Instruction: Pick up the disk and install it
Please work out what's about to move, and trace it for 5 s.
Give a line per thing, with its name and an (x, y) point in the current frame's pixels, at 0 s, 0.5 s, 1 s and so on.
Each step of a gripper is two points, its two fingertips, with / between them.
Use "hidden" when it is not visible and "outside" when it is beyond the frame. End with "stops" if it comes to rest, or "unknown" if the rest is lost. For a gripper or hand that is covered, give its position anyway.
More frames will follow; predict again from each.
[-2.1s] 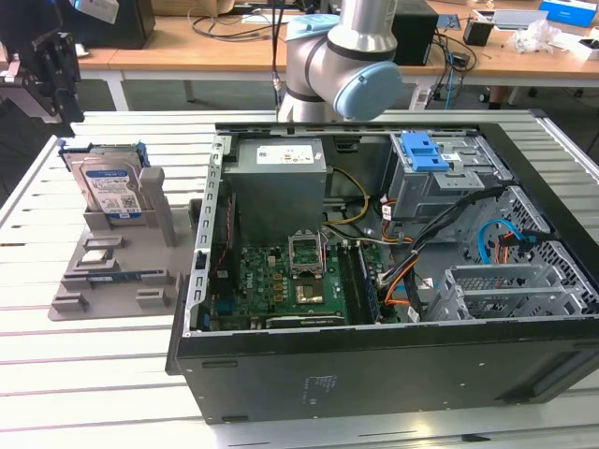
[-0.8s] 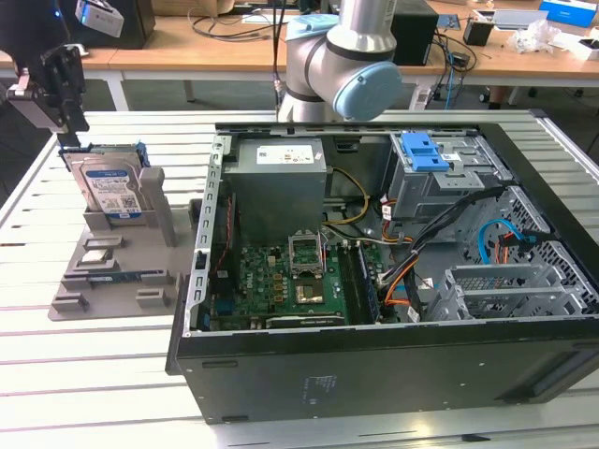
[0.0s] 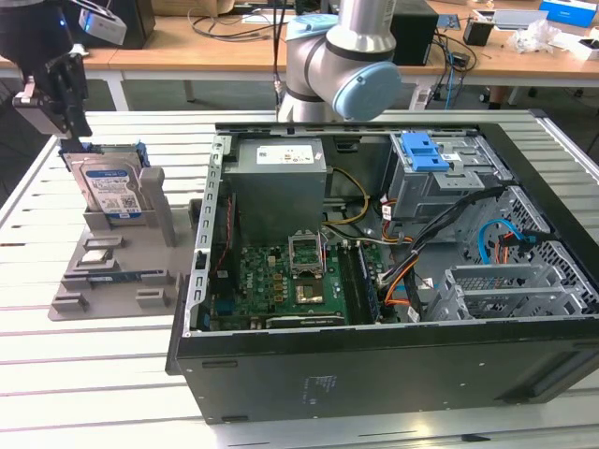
black two-finger gripper: (74, 152)/(86, 135) (78, 158)/(89, 141) (81, 164)/(93, 147) (86, 172)/(97, 155) (88, 176)/(99, 159) (89, 179)/(99, 162) (89, 178)/(98, 165) (90, 178)/(96, 166) stops

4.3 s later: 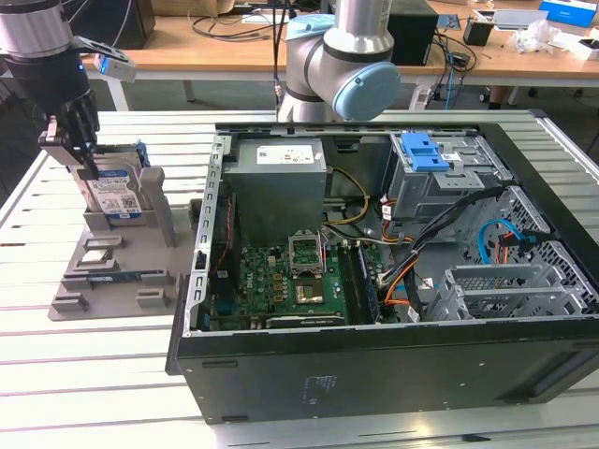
hard disk in blue caddy: (113, 184) (112, 182) (111, 179) (110, 176) (108, 172) (106, 167) (104, 163) (102, 159) stops
black two-finger gripper: (90, 178)/(96, 166) (88, 175)/(95, 164) (87, 172)/(93, 161) (85, 169)/(91, 158) (83, 165)/(89, 154) (80, 160)/(87, 149) (77, 155)/(84, 143) (75, 151)/(82, 139) stops

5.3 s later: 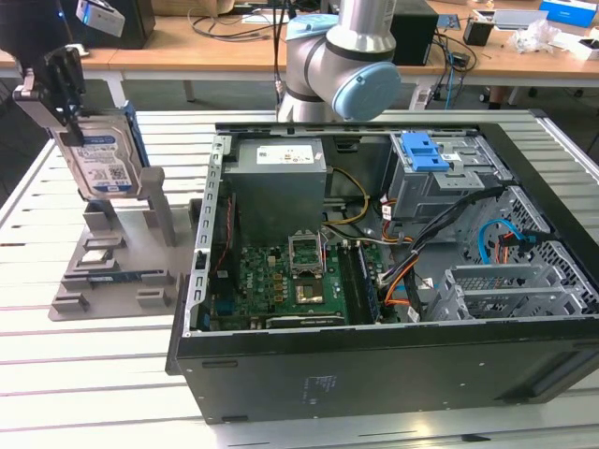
hard disk in blue caddy: (100, 153) (98, 150) (97, 147) (95, 143) (94, 140) (93, 137) (92, 134) (90, 130) (88, 127) (87, 123) (85, 119)
black two-finger gripper: (73, 145)/(80, 134) (71, 140)/(78, 129) (69, 136)/(75, 125) (66, 132)/(73, 121) (65, 129)/(72, 118) (64, 126)/(70, 115) (62, 123)/(68, 111) (60, 118)/(66, 107) (58, 115)/(65, 103) (56, 110)/(63, 99) (53, 105)/(61, 94)

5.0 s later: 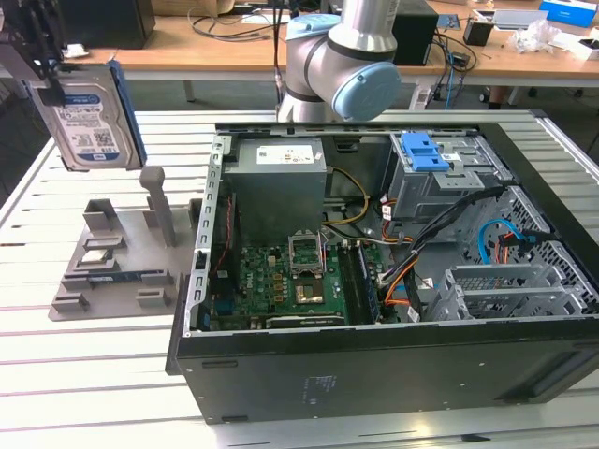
hard disk in blue caddy: (85, 119) (82, 111) (79, 105) (77, 101) (75, 97) (74, 94) (73, 90) (71, 87) (69, 83) (68, 80) (66, 76)
black two-finger gripper: (53, 105)/(61, 94) (49, 97)/(57, 85) (46, 90)/(53, 79) (43, 85)/(51, 74) (41, 81)/(49, 70) (39, 77)/(47, 65) (37, 73)/(45, 62) (35, 70)/(43, 58) (34, 65)/(41, 54) (32, 62)/(40, 51) (30, 58)/(38, 47)

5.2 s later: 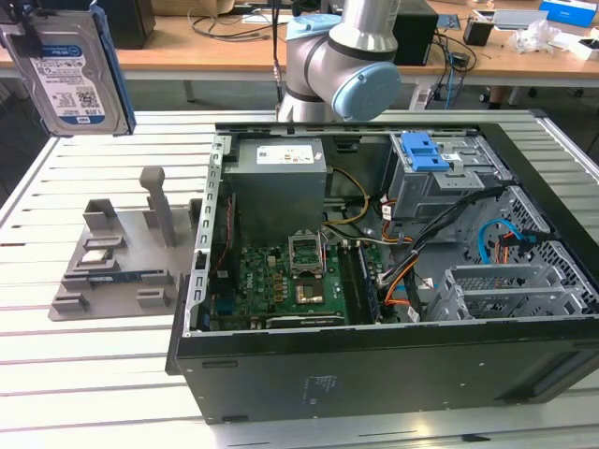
hard disk in blue caddy: (66, 75) (64, 71) (62, 66) (59, 60) (57, 54) (54, 48) (51, 42) (49, 36) (50, 31) (68, 31) (87, 31)
black two-finger gripper: (29, 56)/(37, 46) (27, 51)/(35, 41) (24, 47)/(33, 37) (21, 40)/(29, 30) (17, 33)/(26, 24) (13, 27)/(23, 17) (10, 20)/(19, 11) (6, 12)/(16, 5) (8, 7)/(17, 0) (30, 7)/(39, 0) (53, 7)/(61, 0)

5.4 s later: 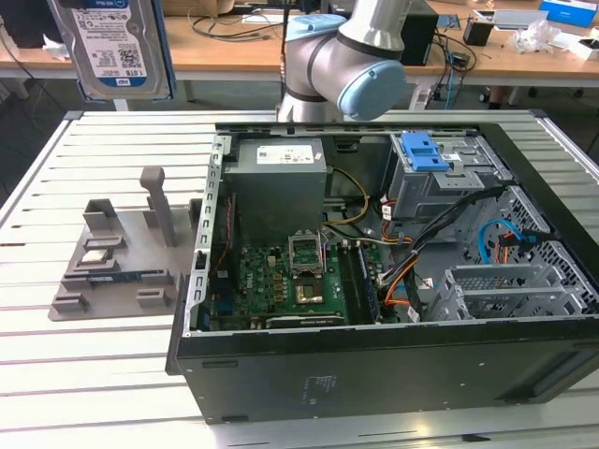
hard disk in blue caddy: (102, 31) (120, 31) (139, 31) (152, 31) (163, 32) (169, 33) (176, 33) (183, 34) (184, 35) stops
black two-finger gripper: (71, 7)/(79, 0) (90, 7)/(97, 0) (110, 7)/(116, 0) (125, 8)/(131, 0) (136, 9)/(142, 0) (143, 9)/(148, 1) (150, 10)/(155, 1) (156, 10)/(161, 2) stops

